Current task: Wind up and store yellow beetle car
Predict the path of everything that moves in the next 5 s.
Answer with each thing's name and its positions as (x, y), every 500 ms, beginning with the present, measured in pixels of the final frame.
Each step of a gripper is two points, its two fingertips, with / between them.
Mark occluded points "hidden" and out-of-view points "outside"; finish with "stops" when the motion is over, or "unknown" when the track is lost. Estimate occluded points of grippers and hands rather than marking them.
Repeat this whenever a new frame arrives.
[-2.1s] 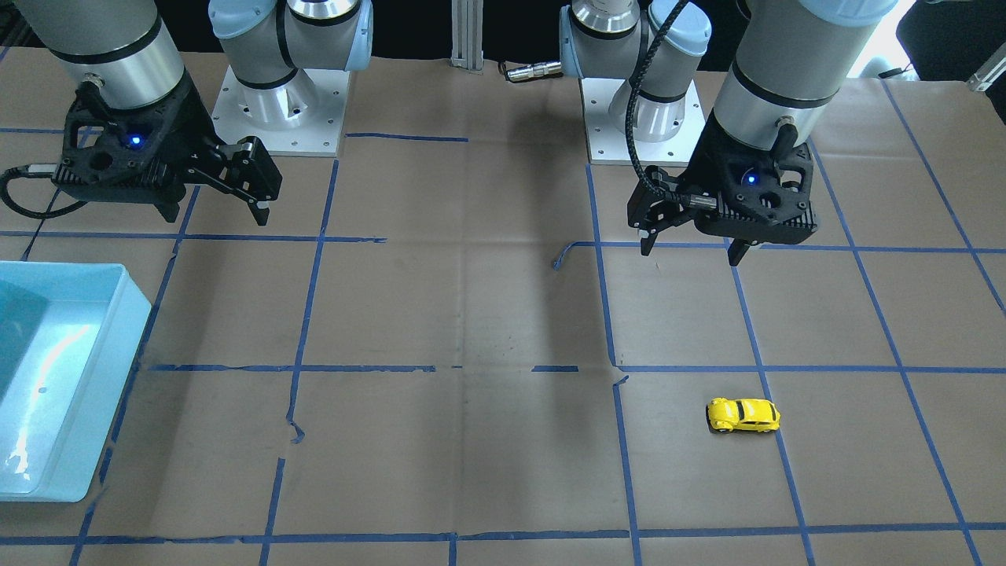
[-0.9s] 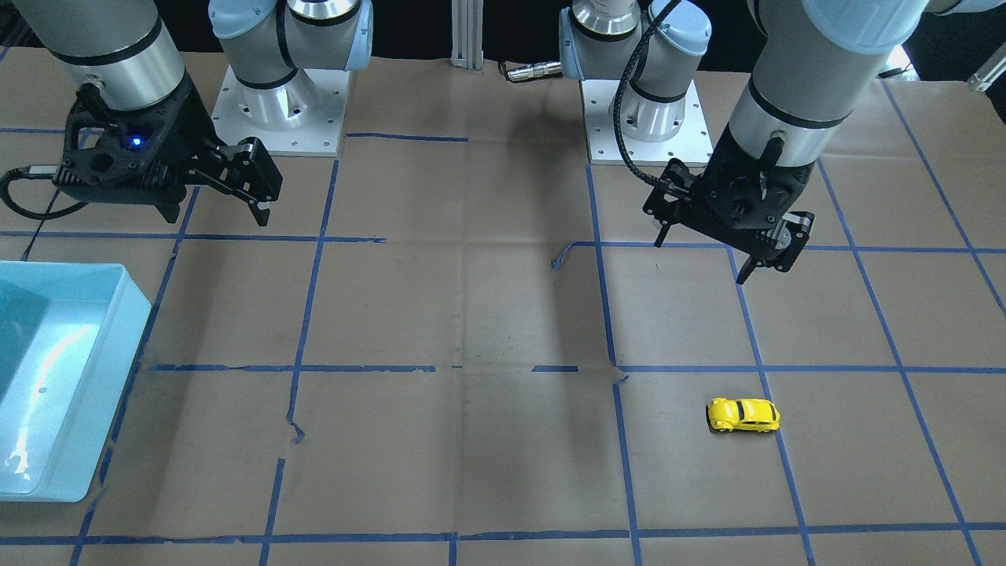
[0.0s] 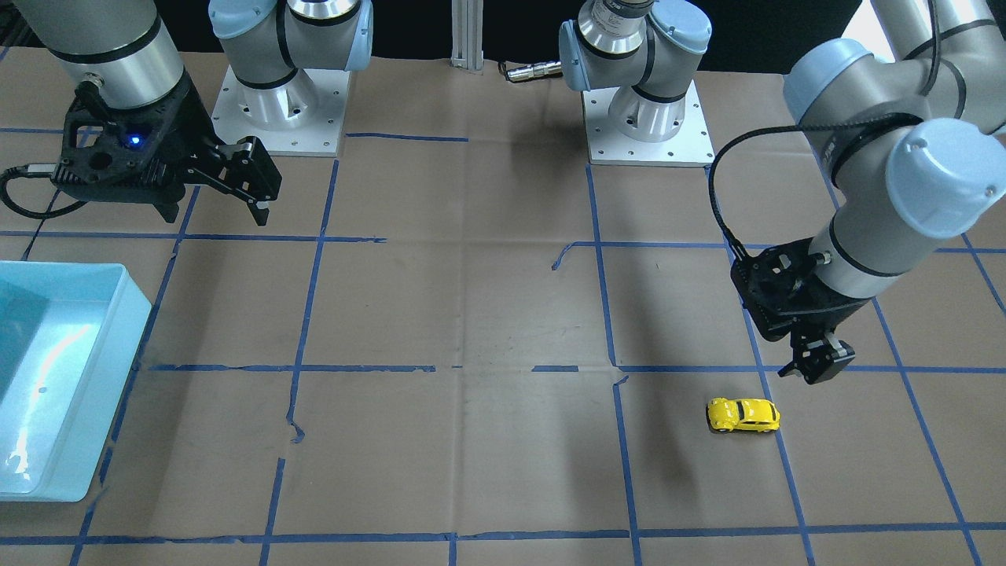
yellow beetle toy car: (742, 415) (742, 415) (742, 415) (739, 415) (717, 416) (696, 417) (673, 419) (644, 421) (636, 421) (642, 421) (649, 421)
robot's left gripper: (782, 369)/(749, 307) (779, 426)/(765, 365) (772, 439)/(760, 382) (760, 439)/(750, 385) (757, 432)/(751, 399) (755, 432)/(750, 405) (671, 429)/(666, 402) (643, 432)/(639, 405) (646, 435)/(642, 408) (650, 436)/(646, 409) (660, 436)/(657, 409)

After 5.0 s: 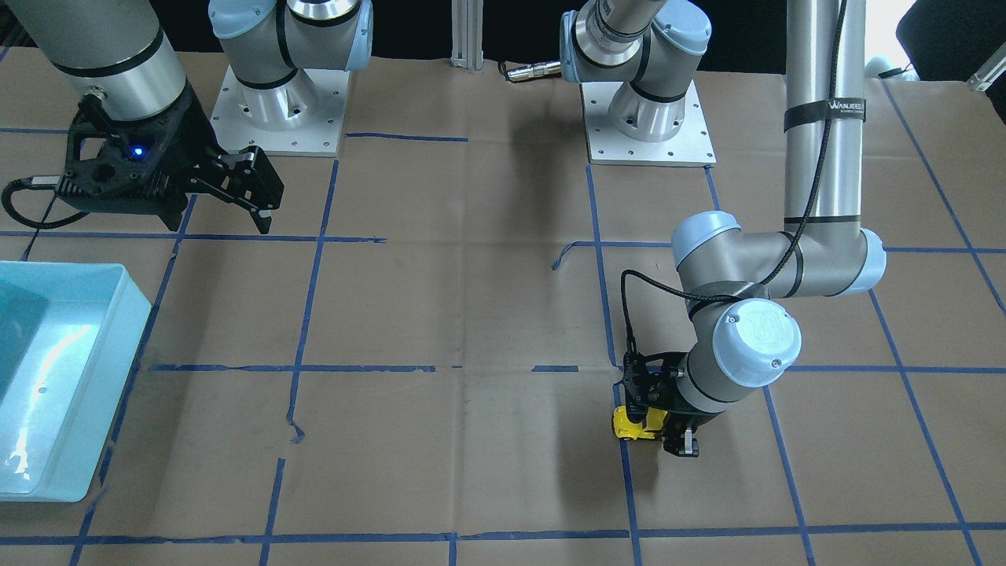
yellow beetle toy car: (649, 421) (659, 421) (669, 422) (677, 423) (682, 424) (688, 424) (690, 424) (691, 424) (692, 424) (697, 424) (703, 424)
robot's left gripper: (660, 436)/(657, 409) (674, 435)/(670, 408) (678, 435)/(674, 409) (688, 435)/(684, 408) (694, 435)/(689, 409) (700, 437)/(695, 410) (701, 437)/(696, 410) (702, 436)/(697, 410) (703, 437)/(698, 410) (710, 437)/(704, 410) (716, 437)/(711, 410)

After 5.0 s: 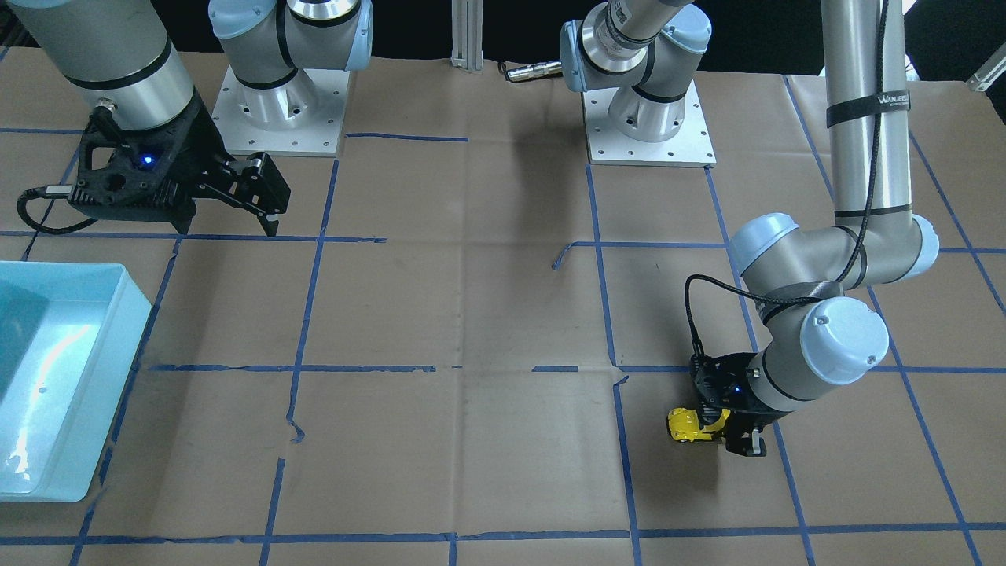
yellow beetle toy car: (703, 424) (715, 424) (720, 424) (727, 424) (734, 423) (737, 423) (741, 423) (747, 423) (750, 423) (671, 421) (483, 416)
robot's left gripper: (716, 437)/(711, 410) (729, 436)/(723, 410) (733, 436)/(727, 410) (736, 436)/(731, 410) (747, 435)/(742, 409) (748, 435)/(743, 409) (750, 436)/(745, 410) (761, 435)/(755, 408) (763, 434)/(757, 408) (776, 443)/(765, 400) (751, 390)/(714, 330)

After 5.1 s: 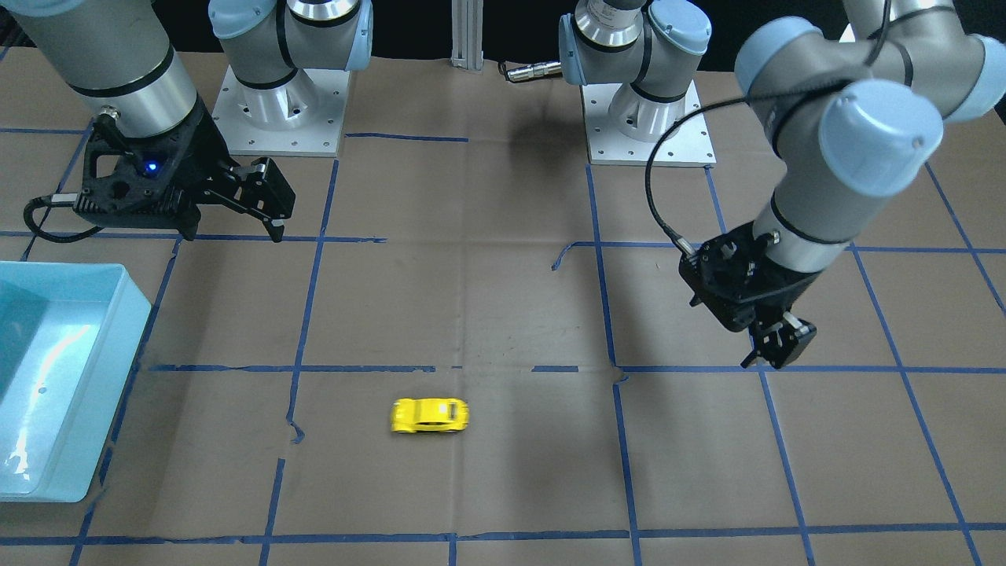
yellow beetle toy car: (429, 415) (314, 416) (198, 418) (165, 418) stops
robot's left gripper: (744, 359)/(696, 304) (753, 287)/(676, 267) (733, 260)/(656, 254) (725, 253)/(649, 247) (723, 250)/(646, 243) (719, 253)/(642, 245) stops
robot's right gripper: (277, 234)/(197, 232) (277, 235)/(197, 233) (275, 236)/(195, 235) (261, 247)/(177, 258) (216, 276)/(142, 320) (162, 294)/(116, 357) (163, 340)/(137, 403) (175, 371)/(164, 432) (177, 387)/(167, 447) (180, 388)/(169, 446) (184, 401)/(176, 430)

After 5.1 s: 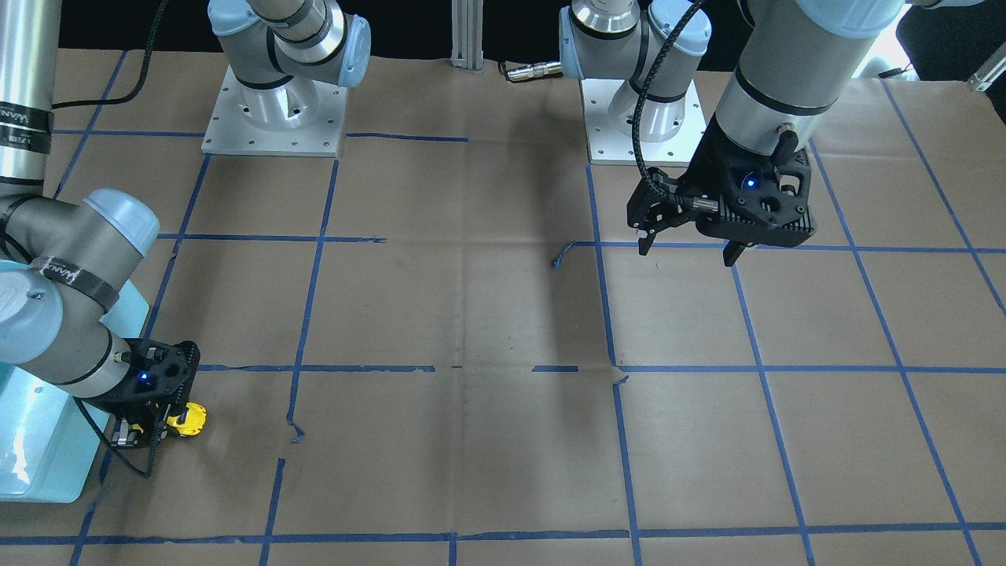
yellow beetle toy car: (165, 418) (140, 423) (103, 414) (58, 396) (13, 378) hidden hidden hidden hidden (41, 365) (53, 369)
robot's right gripper: (181, 402)/(172, 431) (155, 408)/(138, 440) (126, 405)/(104, 441) (34, 386)/(13, 422) outside outside outside outside (31, 388)/outside (43, 378)/(11, 375) (44, 368)/outside

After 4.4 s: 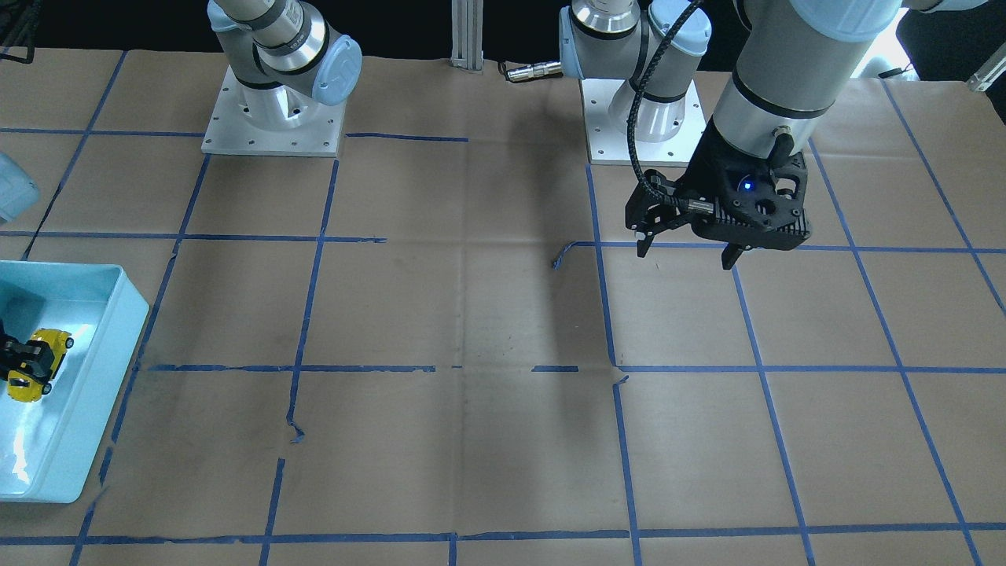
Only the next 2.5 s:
robot's right gripper: (43, 379)/(12, 376) (42, 371)/outside (19, 357)/outside (56, 316)/outside (197, 251)/(111, 242) (250, 243)/(170, 233)

